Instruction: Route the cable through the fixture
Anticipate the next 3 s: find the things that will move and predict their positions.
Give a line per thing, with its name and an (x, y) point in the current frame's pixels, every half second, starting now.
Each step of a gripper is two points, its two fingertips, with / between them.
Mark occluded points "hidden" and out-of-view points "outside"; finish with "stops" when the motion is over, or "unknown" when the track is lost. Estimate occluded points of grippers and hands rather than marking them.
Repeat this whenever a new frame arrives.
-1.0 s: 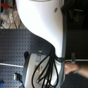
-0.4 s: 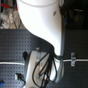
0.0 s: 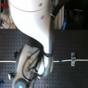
robot gripper: (34, 63)/(33, 65) (27, 60)/(27, 62) (25, 60)/(25, 62) (25, 64)/(24, 66) (23, 66)/(22, 68) (23, 66)/(22, 68) (23, 65)/(23, 67)

